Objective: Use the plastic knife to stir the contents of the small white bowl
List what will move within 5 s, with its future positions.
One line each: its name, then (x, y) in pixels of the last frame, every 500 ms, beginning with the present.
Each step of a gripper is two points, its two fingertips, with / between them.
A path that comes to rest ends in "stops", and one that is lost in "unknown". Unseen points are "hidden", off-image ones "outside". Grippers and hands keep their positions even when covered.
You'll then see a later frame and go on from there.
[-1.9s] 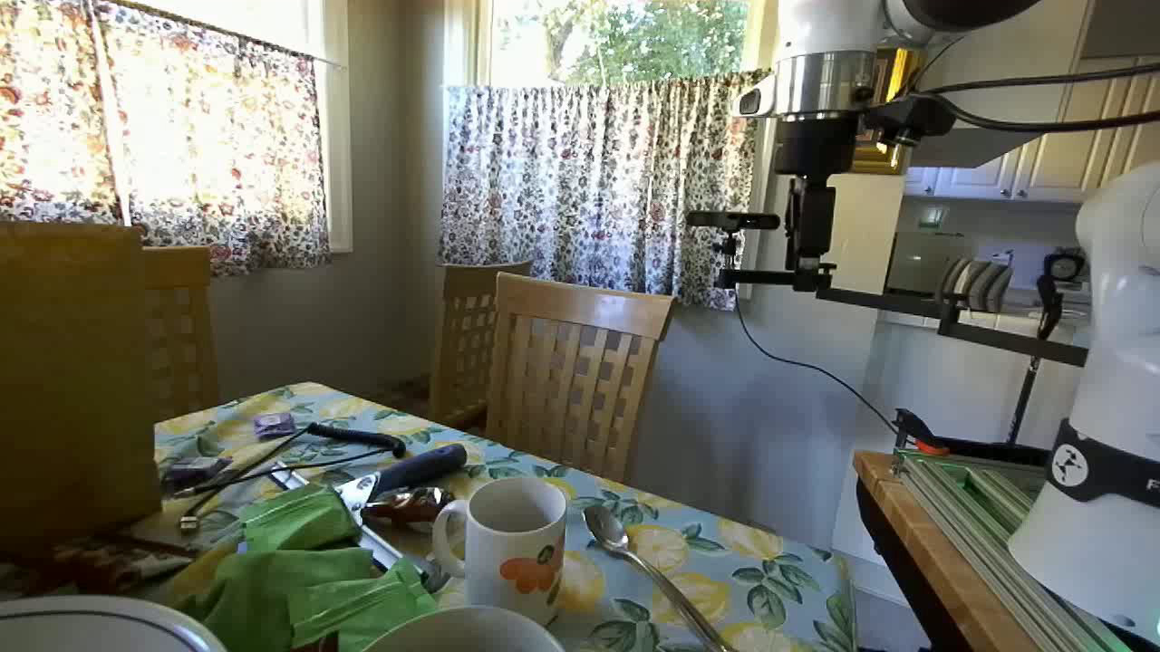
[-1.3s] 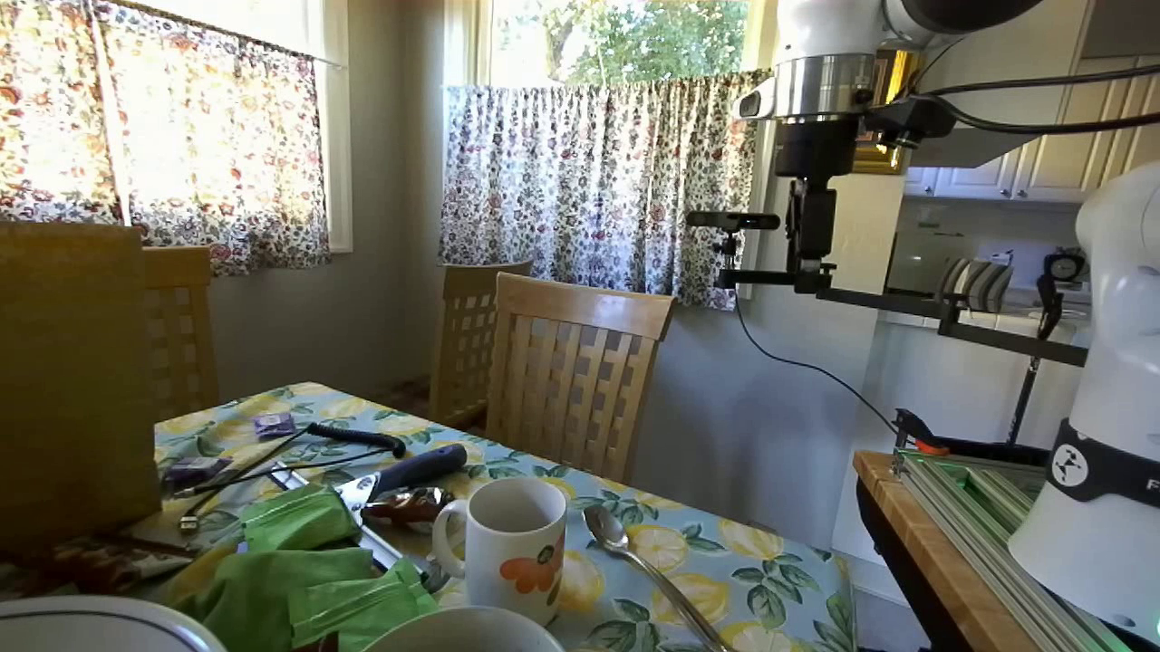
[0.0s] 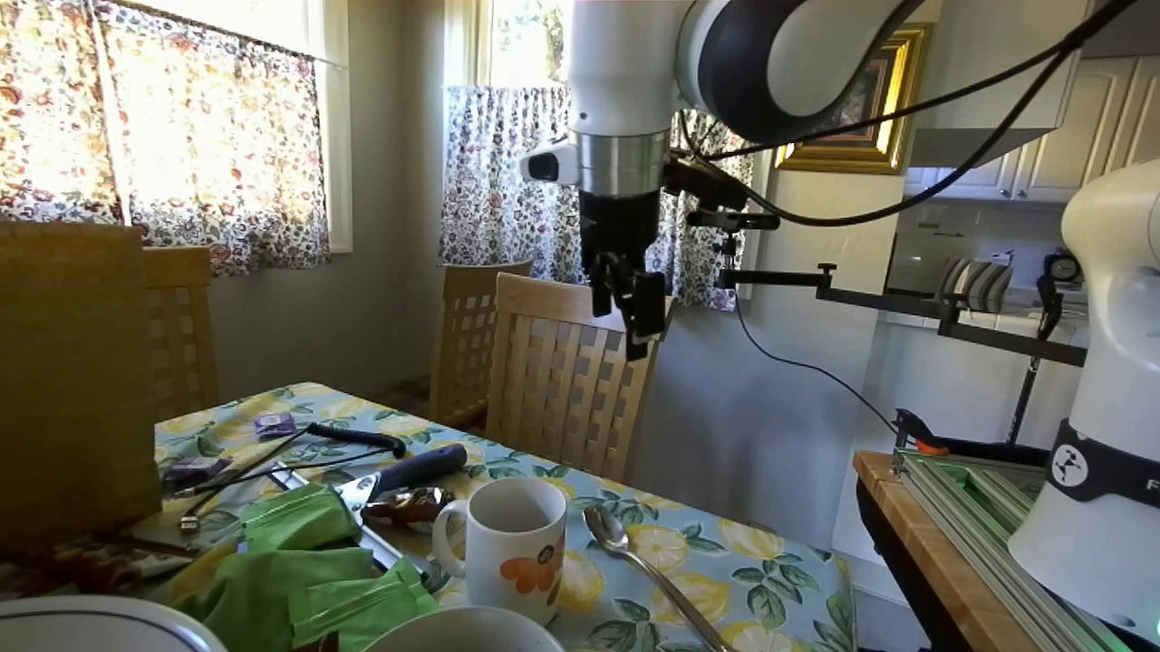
gripper: (601, 313)/(633, 354) (552, 355)/(596, 392) (520, 360)/(564, 402) (505, 390)/(546, 436) (505, 426)/(547, 474) (492, 449)/(532, 498) (477, 449)/(515, 499) (463, 467)/(506, 516) (455, 475)/(500, 523) (456, 478)/(501, 525) (463, 498)/(491, 527)

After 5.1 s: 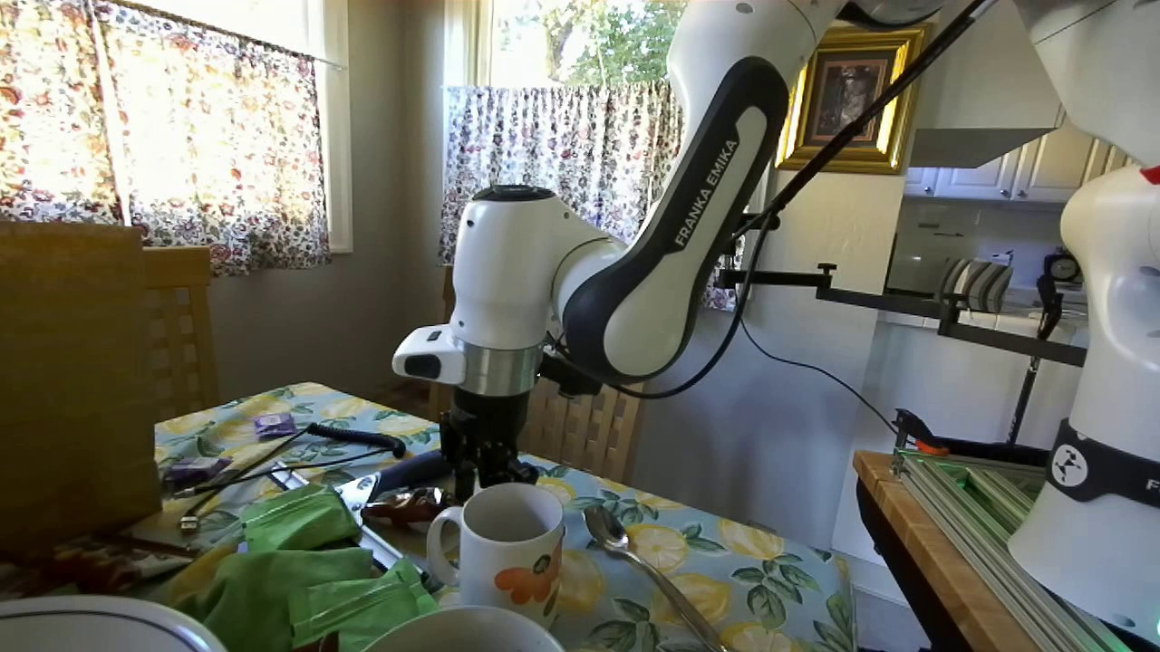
white plastic knife: (489, 505) (489, 505) (489, 505) (489, 505) (488, 499) (479, 452) (470, 405) (431, 374) (358, 327) (338, 359) (345, 402)
gripper: (463, 499)/(490, 527) (464, 507)/(483, 527) (471, 512)/(483, 524) (477, 514)/(482, 520) (478, 509)/(483, 514) (472, 433)/(476, 438) (479, 375)/(483, 380) (436, 373)/(439, 377) (347, 307)/(352, 310) (355, 378)/(363, 383) (362, 427)/(372, 434)

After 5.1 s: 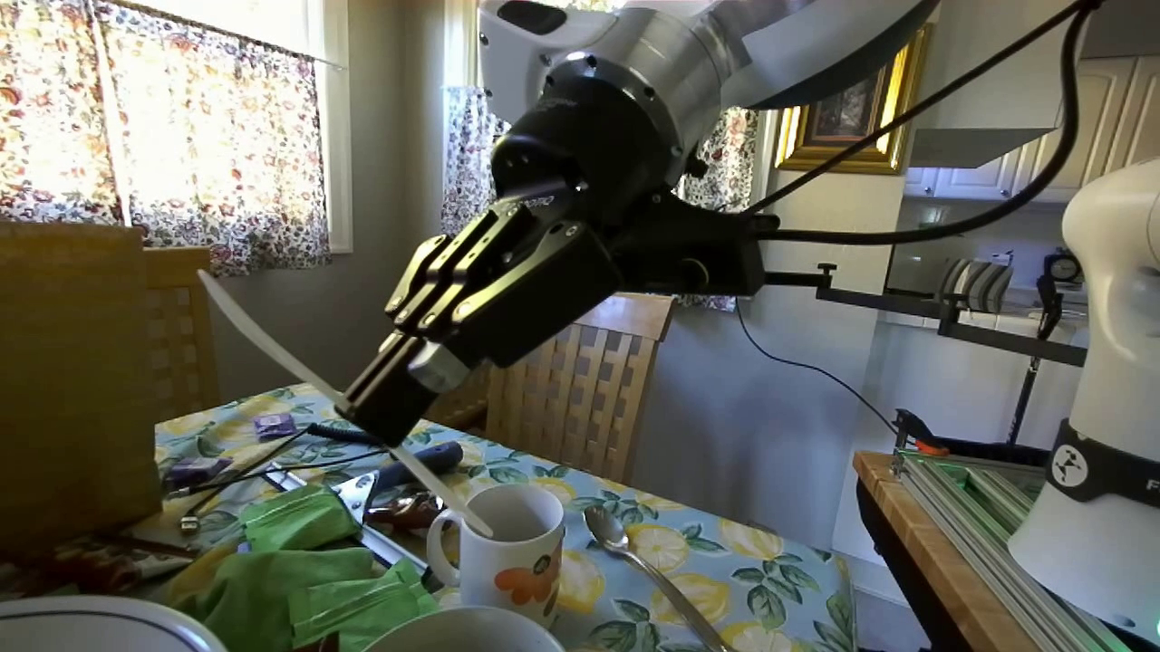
white plastic knife: (344, 404) (328, 399) (266, 384) (275, 533) (369, 602) (367, 624) (349, 640) (333, 650) (322, 650) (310, 650) hidden
gripper: (362, 427)/(372, 433) (350, 427)/(361, 434) (286, 416)/(298, 423) (285, 547)/(291, 561) (377, 620)/(382, 637) (353, 520)/(354, 532) (326, 624)/(327, 640) outside outside outside outside

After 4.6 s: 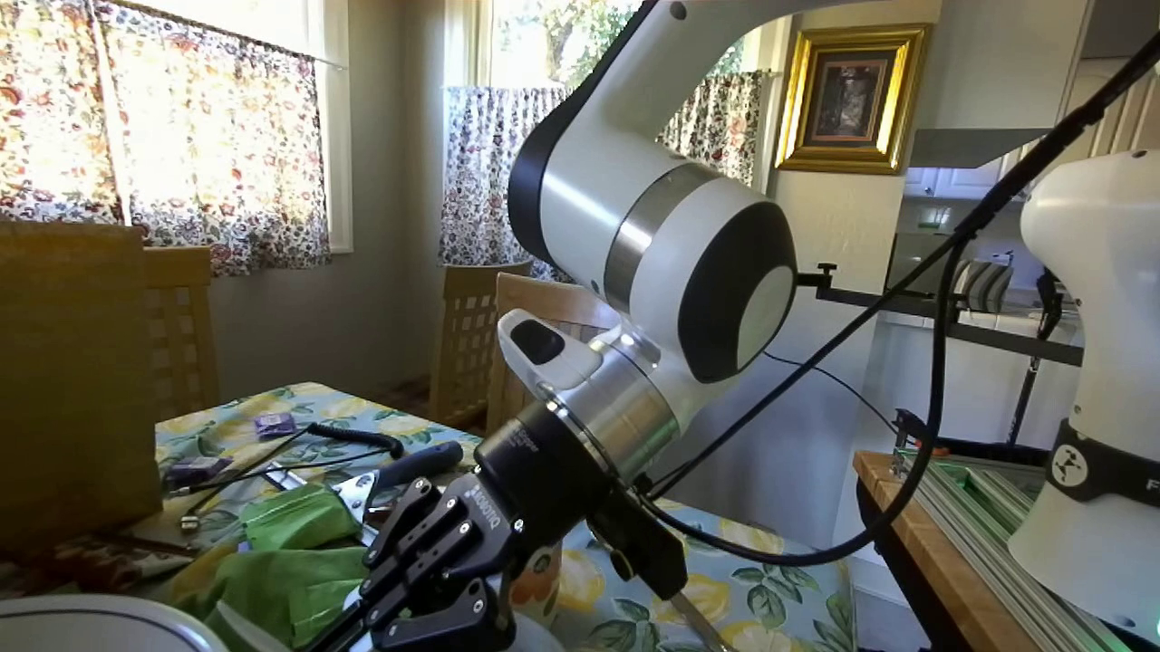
white mug with orange flowers: (502, 558) (502, 558) (502, 558) (501, 559) (499, 562) (497, 565) (495, 568) (495, 569) (495, 569) (493, 574) (490, 579)

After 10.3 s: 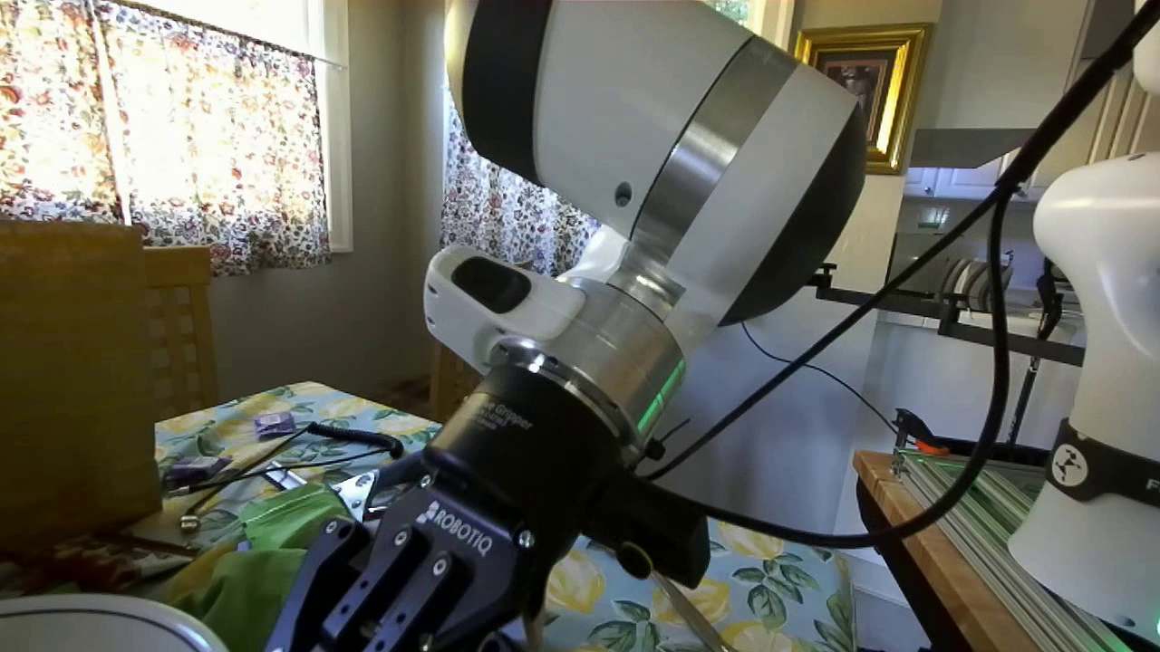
white plastic knife: hidden hidden hidden (321, 583) (399, 535) (467, 472) (454, 463) (429, 473) (430, 484) (448, 525) (451, 538)
white mug with orange flowers: (488, 589) (488, 589) (488, 589) (488, 589) (521, 563) (560, 507) (567, 495) stops
gripper: outside outside outside (292, 641)/outside (400, 533)/(404, 541) (474, 471)/(476, 475) (458, 463)/(460, 465) (432, 480)/(435, 482) (433, 489)/(436, 489) (453, 532)/(456, 533) (465, 554)/(467, 554)

